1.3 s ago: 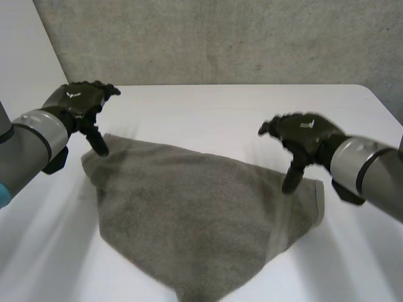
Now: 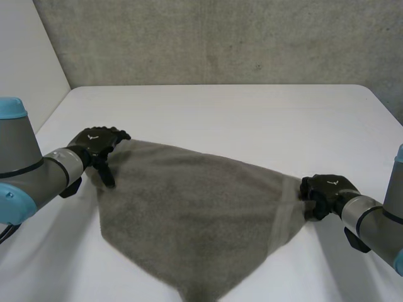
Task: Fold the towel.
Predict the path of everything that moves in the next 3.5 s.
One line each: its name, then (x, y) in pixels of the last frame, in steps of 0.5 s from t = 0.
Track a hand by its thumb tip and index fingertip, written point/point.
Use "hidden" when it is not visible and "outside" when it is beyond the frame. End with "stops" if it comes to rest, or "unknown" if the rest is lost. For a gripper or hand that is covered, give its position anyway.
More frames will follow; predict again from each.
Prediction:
gray towel: (195, 210) (193, 149) (192, 87) (190, 124) (188, 174) (190, 182) stops
left robot hand: (111, 186)/(129, 138) (100, 123)/(111, 94) (89, 61)/(94, 50) (100, 129)/(107, 119) (115, 207)/(125, 184) (116, 185)/(122, 131) (115, 192)/(124, 159) (108, 182)/(117, 165)
right robot hand: (309, 215)/(302, 196) (323, 145)/(315, 125) (337, 74)/(329, 53) (327, 120)/(316, 101) (317, 179)/(303, 155) (327, 174)/(309, 121) (319, 179)/(304, 129) (317, 181)/(302, 132)

